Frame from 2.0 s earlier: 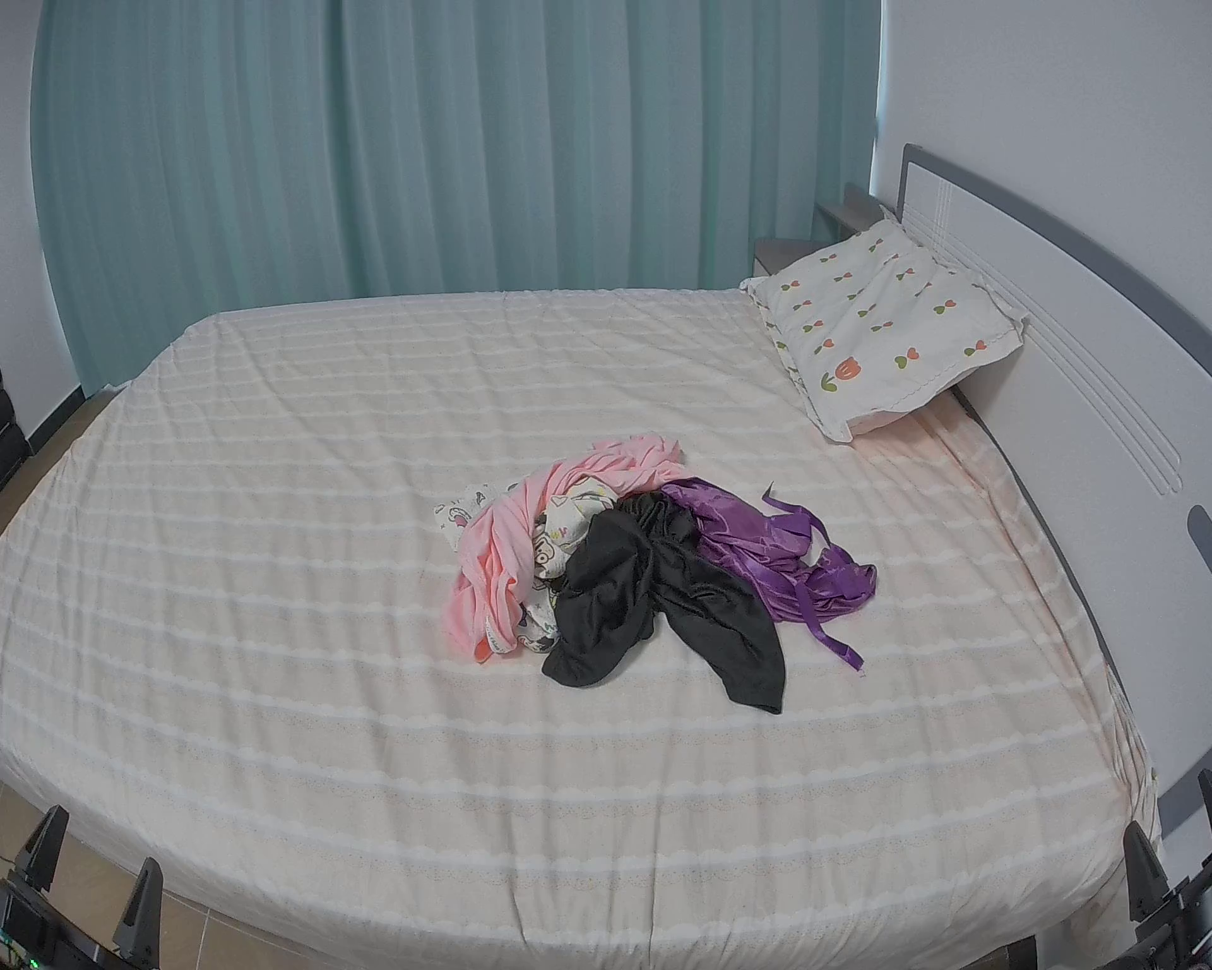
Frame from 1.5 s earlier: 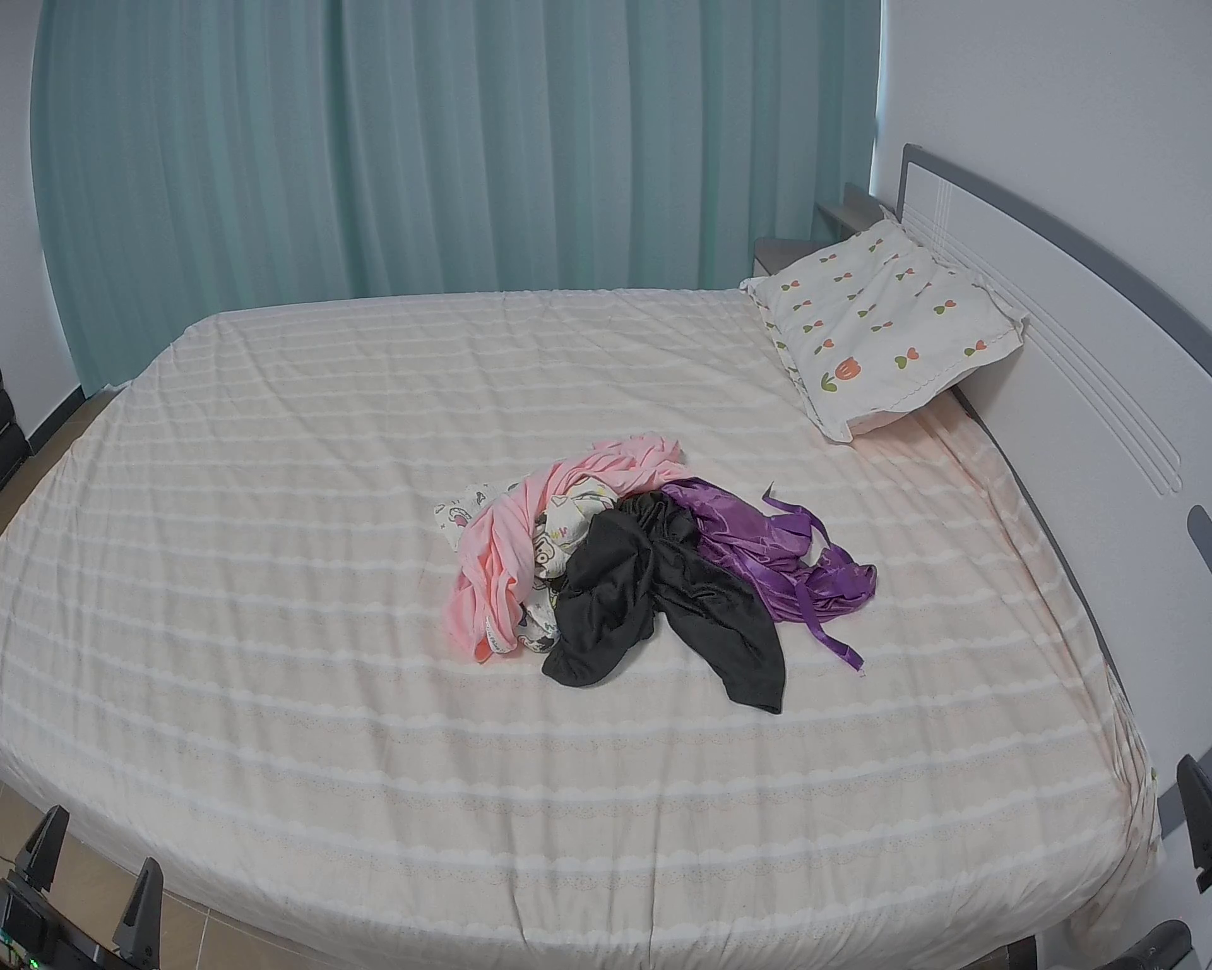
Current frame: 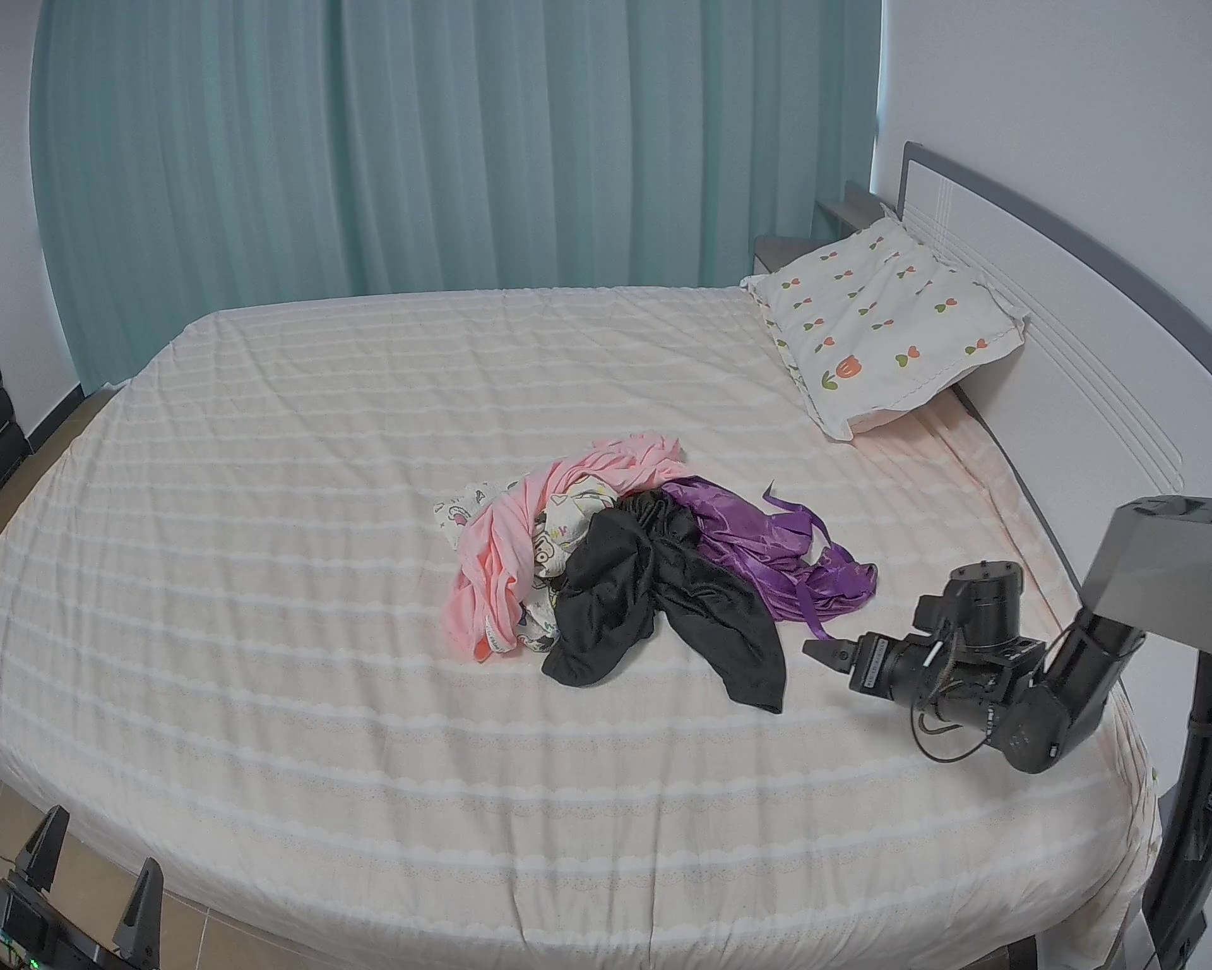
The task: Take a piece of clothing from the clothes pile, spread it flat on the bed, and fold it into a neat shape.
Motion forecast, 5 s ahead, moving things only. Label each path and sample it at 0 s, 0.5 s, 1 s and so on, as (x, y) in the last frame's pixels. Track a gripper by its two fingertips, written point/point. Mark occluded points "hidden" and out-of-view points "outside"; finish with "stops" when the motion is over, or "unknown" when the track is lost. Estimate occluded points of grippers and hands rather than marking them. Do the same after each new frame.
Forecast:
black T-shirt: (655, 591) (655, 591) (655, 591) (657, 590) (664, 592) (675, 600) (682, 605) stops
robot's left gripper: (63, 810)/(151, 860) (63, 810)/(151, 860) (63, 809)/(151, 860) (63, 809)/(151, 860) (61, 807)/(147, 857) (46, 713)/(115, 752) (225, 688)/(310, 695) (403, 693)/(493, 669) (507, 660)/(590, 633) (538, 660)/(615, 634) (575, 655)/(583, 652)
robot's right gripper: (810, 643)/(874, 662) (755, 652)/(819, 671) (716, 670)/(780, 685) (742, 673)/(746, 674) (774, 673)/(777, 674) (807, 668)/(810, 670) (825, 676)/(828, 678) (828, 689)/(831, 691) (826, 700)/(829, 703) stops

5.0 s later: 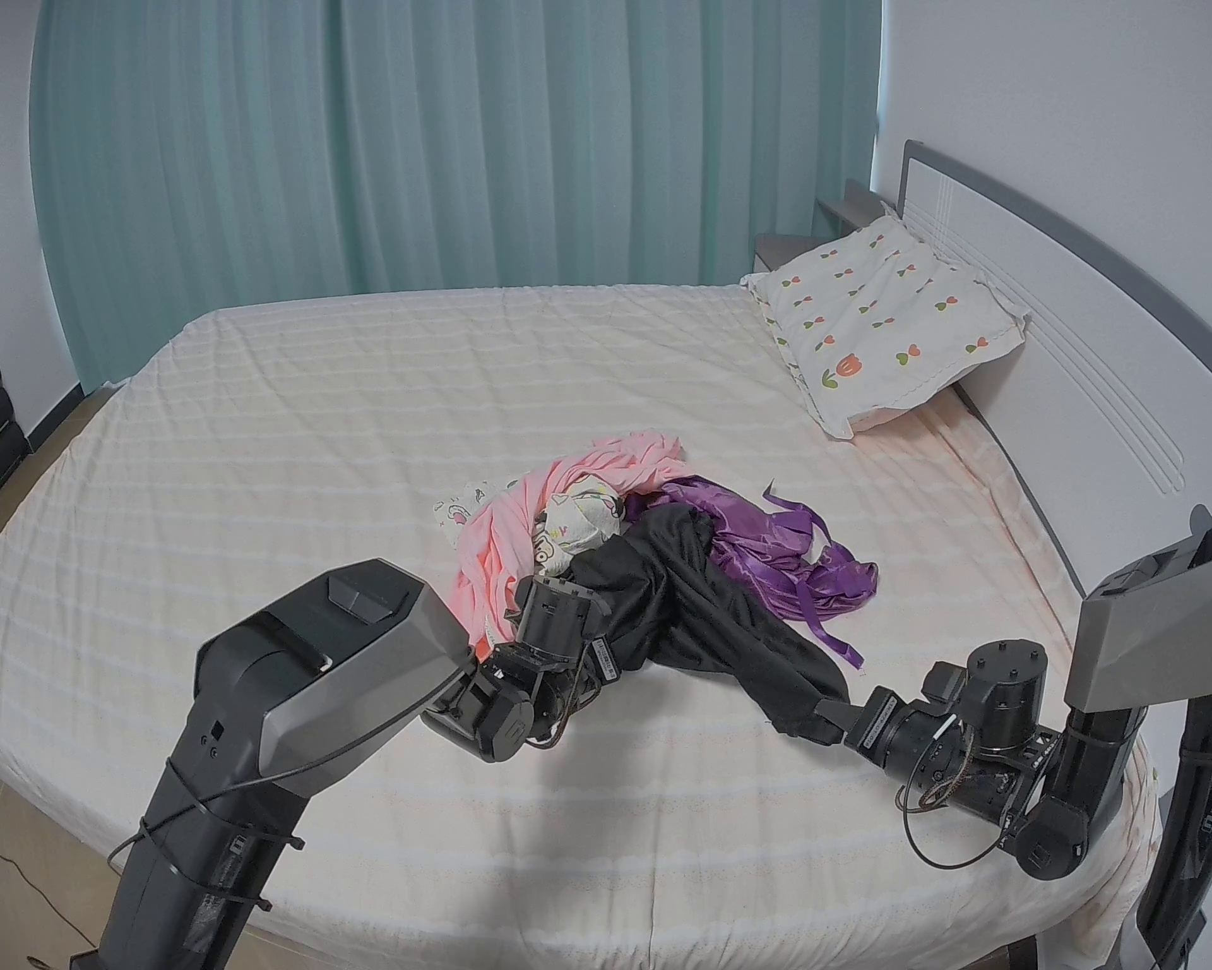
black T-shirt: (684, 614) (672, 604) (636, 608) (628, 631) (624, 630) (626, 626) (636, 624) (643, 623) (647, 633) (650, 637) (653, 641)
white floral garment: (543, 540) (543, 540) (549, 538) (550, 535) (552, 518) (554, 503) (585, 500) (647, 497) (714, 495) (771, 492) (793, 488)
robot's left gripper: (575, 655)/(583, 652) (545, 602)/(551, 599) (446, 534)/(452, 529) (398, 565)/(405, 561) (394, 591)/(401, 588) (390, 599)/(397, 596) (383, 599)/(389, 595) (374, 590)/(381, 587) (364, 583)/(371, 579) stops
robot's right gripper: (822, 704)/(825, 706) (812, 633)/(815, 636) (859, 460)/(860, 463) (845, 511)/(848, 513) (853, 536)/(855, 539) (851, 547)/(853, 550) (851, 535)/(853, 538) (843, 526)/(846, 528) (845, 519)/(847, 522) (846, 520)/(849, 522) (857, 534)/(859, 537)

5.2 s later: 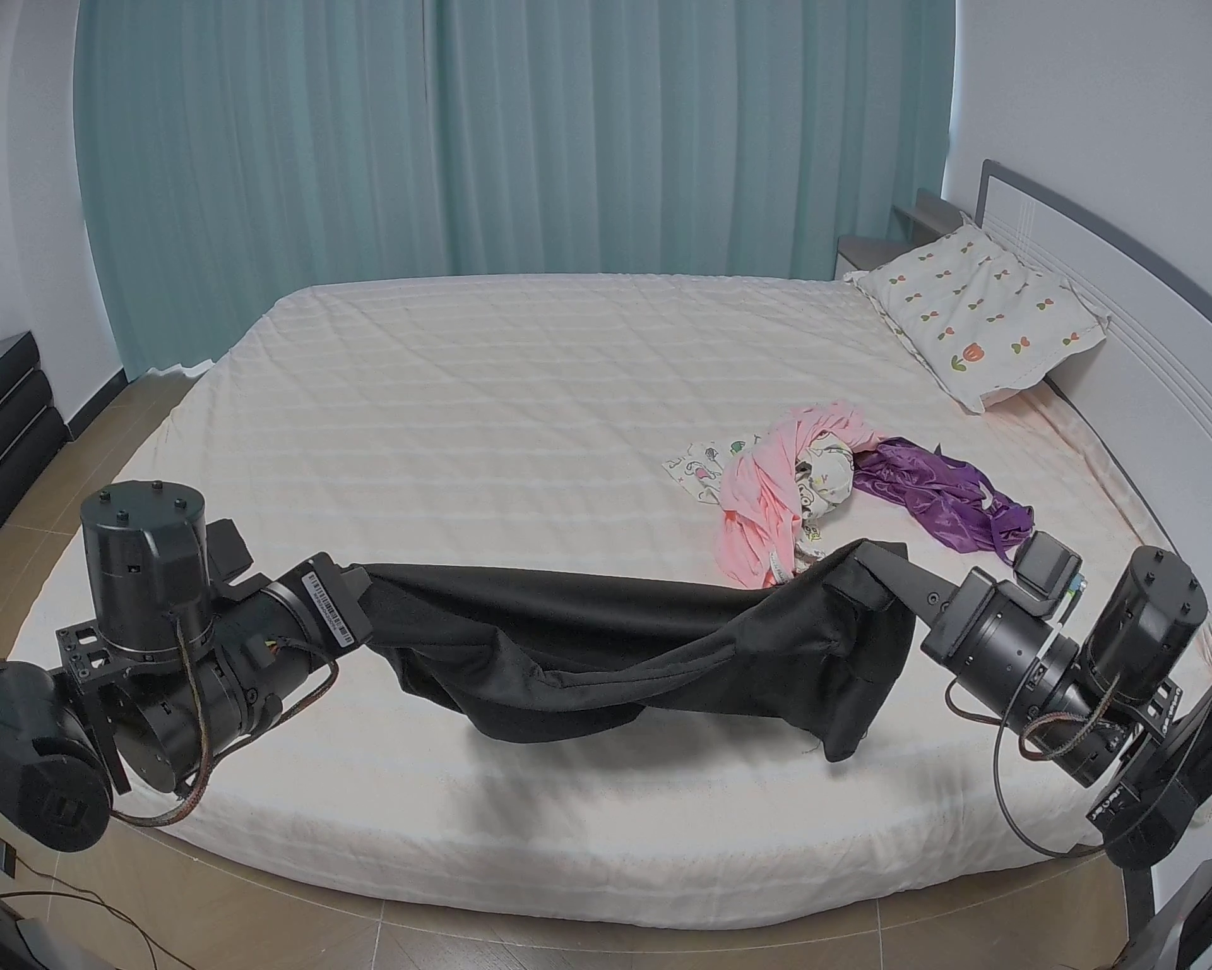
black T-shirt: (653, 642) (660, 607) (666, 571) (672, 536) (652, 567) (633, 599) (623, 665) (619, 698) (618, 709) stops
robot's left gripper: (355, 581)/(361, 578) (340, 590)/(346, 586) (297, 502)/(303, 497) (282, 442)/(288, 436) (347, 443)/(352, 437) (381, 461)/(386, 456) (403, 506)/(409, 501) (366, 549)/(425, 489) (352, 590)/(414, 533) (368, 611)/(433, 560) (400, 620)/(460, 575)
robot's right gripper: (866, 550)/(868, 552) (921, 568)/(923, 570) (1046, 418)/(1044, 421) (1047, 184)/(1046, 190) (900, 234)/(901, 238) (839, 289)/(841, 293) (808, 356)/(814, 363) (791, 412)/(842, 456) (810, 524)/(864, 561) (823, 601)/(878, 635) (825, 610)/(876, 651)

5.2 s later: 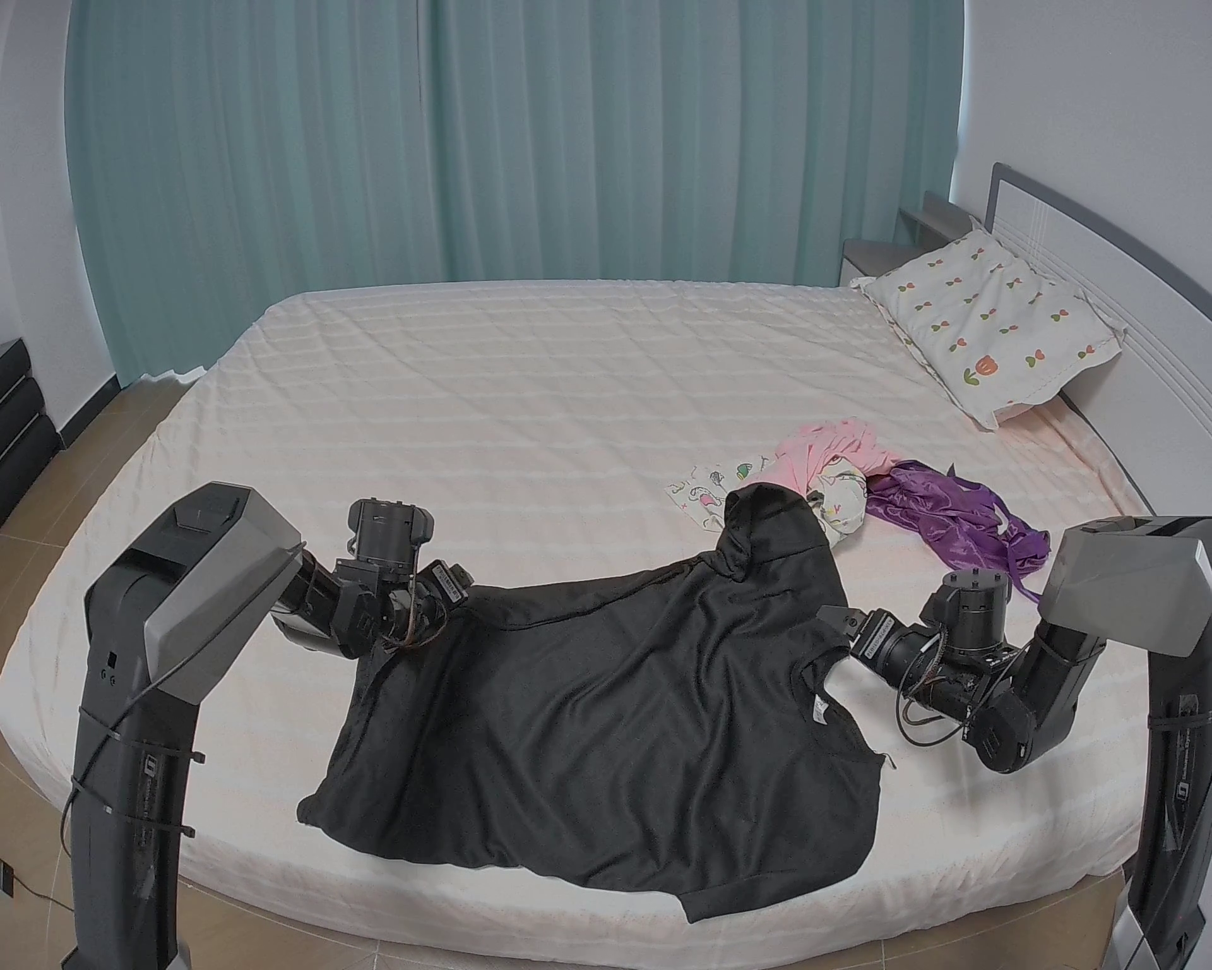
black T-shirt: (617, 716) (612, 709) (604, 703) (595, 711) (593, 712) (593, 712) (593, 712) (593, 712) (593, 712) (593, 693) (593, 678)
white floral garment: (801, 506) (801, 506) (801, 506) (801, 506) (801, 506) (801, 506) (822, 500) (843, 519) (846, 526) (843, 515) (839, 508)
robot's left gripper: (411, 624)/(467, 582) (408, 568)/(411, 565) (373, 522)/(376, 519) (332, 522)/(349, 503) (313, 556)/(360, 502) (322, 600)/(372, 538) (319, 615)/(372, 550) (316, 631)/(371, 566) (310, 689)/(373, 633) (301, 757)/(373, 716) (303, 789)/(374, 753)
robot's right gripper: (824, 611)/(874, 652) (821, 607)/(871, 648) (822, 591)/(870, 632) (815, 601)/(863, 641) (821, 585)/(867, 627) (813, 560)/(849, 608) (875, 514)/(877, 518) (936, 487)/(947, 505) (930, 557)/(972, 593) (918, 609)/(961, 645) (895, 649)/(936, 690)

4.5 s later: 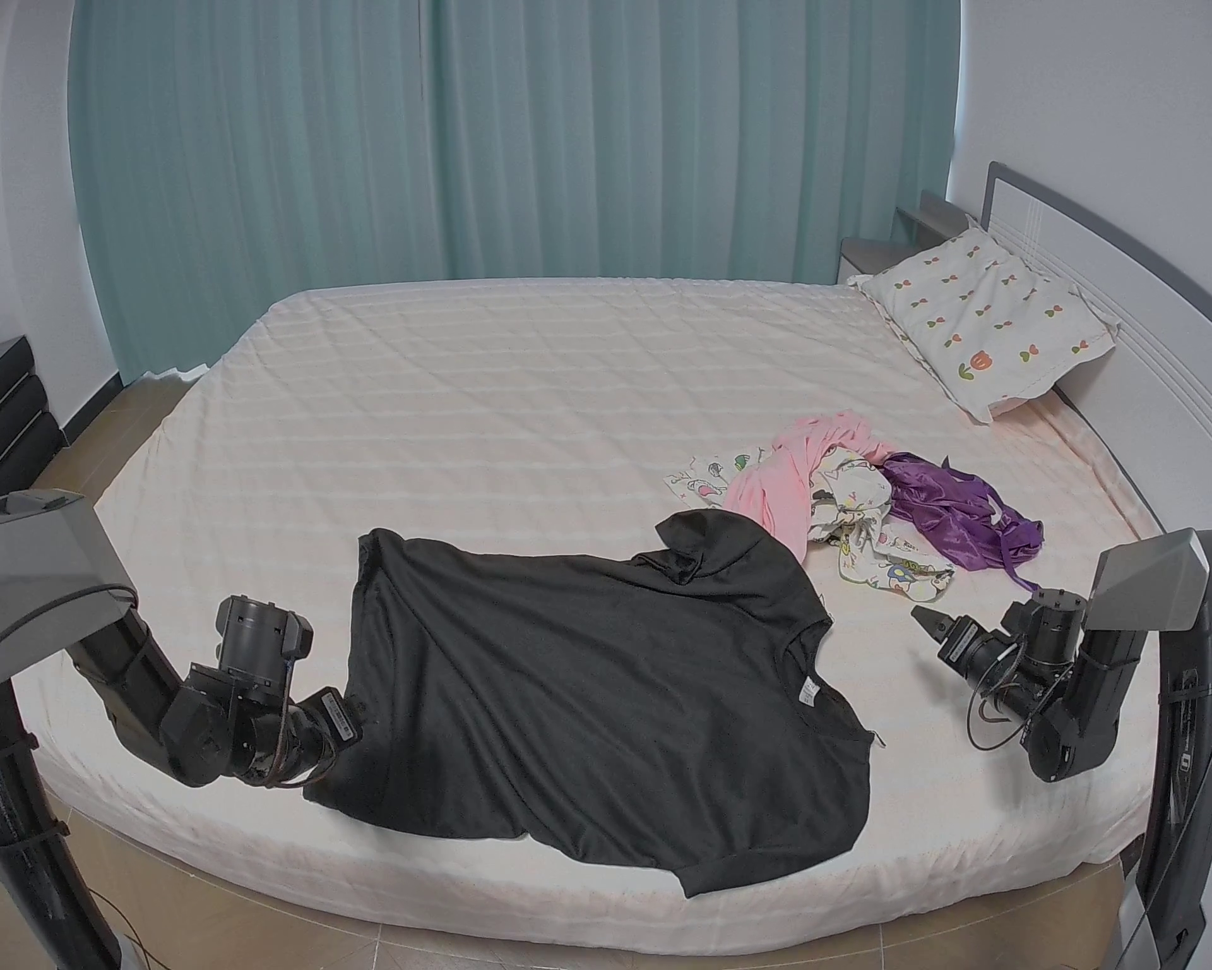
black T-shirt: (593, 693) (593, 678) (593, 678) (593, 678) (593, 678) (593, 678) (594, 674) (596, 651) (597, 638) stops
robot's left gripper: (301, 757)/(373, 716) (303, 789)/(374, 753) (302, 775)/(370, 737) (274, 777)/(341, 738) (297, 781)/(364, 742) (328, 768)/(349, 757) (327, 751)/(331, 748) (299, 711)/(303, 708) stops
robot's right gripper: (918, 609)/(961, 645) (895, 649)/(936, 690) (867, 686)/(910, 723) (820, 720)/(870, 747) (817, 724)/(868, 751) (817, 725)/(868, 752) (833, 722)/(836, 724) (830, 616)/(833, 617) (814, 586)/(850, 609) (818, 616)/(868, 649) (766, 691)/(821, 724)

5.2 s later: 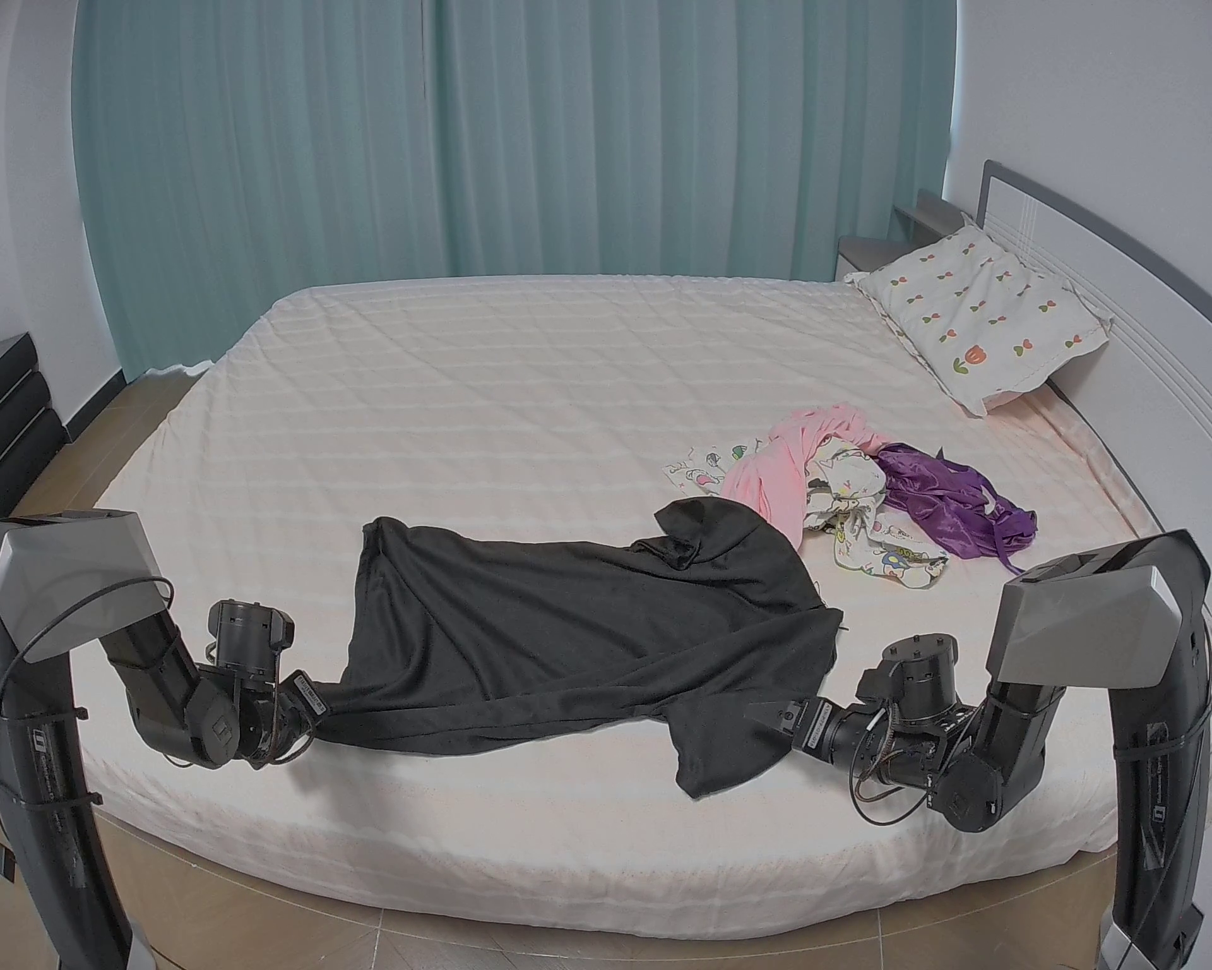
black T-shirt: (597, 638) (597, 638) (598, 657) (591, 691) (584, 714) (579, 723) (578, 738) (576, 753) (590, 764) (609, 773) (623, 781)
white floral garment: (839, 508) (839, 508) (839, 508) (839, 508) (839, 508) (840, 510) (844, 519) (848, 529) (861, 535) (877, 541) (890, 546)
robot's left gripper: (298, 718)/(301, 716) (298, 718)/(301, 715) (289, 725)/(292, 723) (271, 783)/(276, 782) (262, 834)/(267, 833) (224, 831)/(304, 819) (239, 723)/(309, 686) (248, 723)/(315, 684) (246, 728)/(311, 686) (253, 715)/(316, 669) (279, 685)/(339, 637)
robot's right gripper: (752, 707)/(809, 737) (743, 721)/(788, 736) (807, 761)/(811, 762) (859, 826)/(863, 826) (858, 873)/(862, 873) (819, 843)/(887, 839) (809, 768)/(871, 781) (804, 753)/(864, 774) stops

